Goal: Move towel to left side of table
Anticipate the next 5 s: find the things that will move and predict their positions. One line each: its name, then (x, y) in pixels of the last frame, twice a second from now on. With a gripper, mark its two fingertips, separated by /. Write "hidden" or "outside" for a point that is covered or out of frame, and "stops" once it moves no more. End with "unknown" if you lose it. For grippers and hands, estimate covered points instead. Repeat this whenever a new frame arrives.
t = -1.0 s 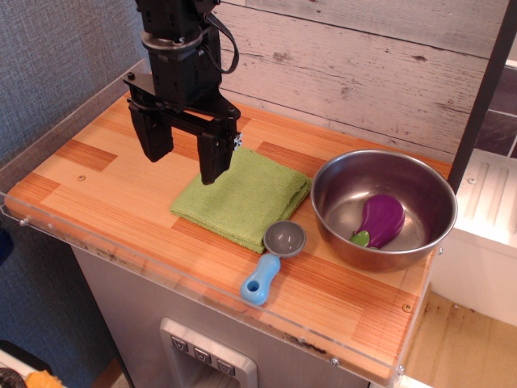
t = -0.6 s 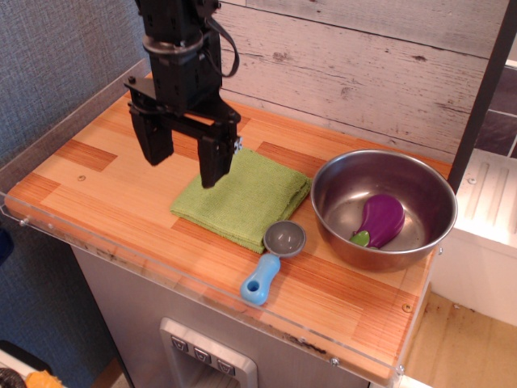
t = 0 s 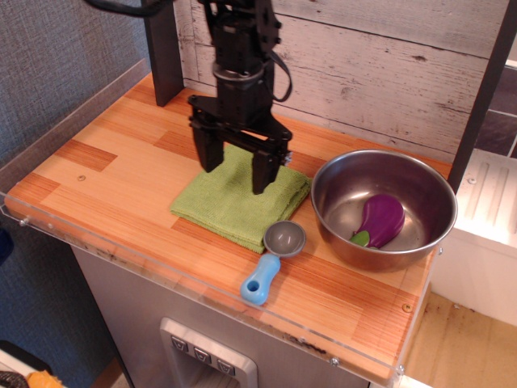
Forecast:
green folded towel: (242, 198) (242, 198) (242, 198) (243, 197) (243, 196) (200, 179) (153, 158) (134, 154) (120, 158) stops
black robot gripper: (212, 168)/(260, 191) (221, 158)/(265, 182) (208, 186)/(253, 209) (210, 192)/(253, 215) (210, 192)/(253, 214) (166, 178)/(206, 197) (119, 158)/(158, 175) (101, 148)/(139, 164) (80, 125)/(121, 140) (74, 95)/(117, 108) (98, 116)/(147, 125)

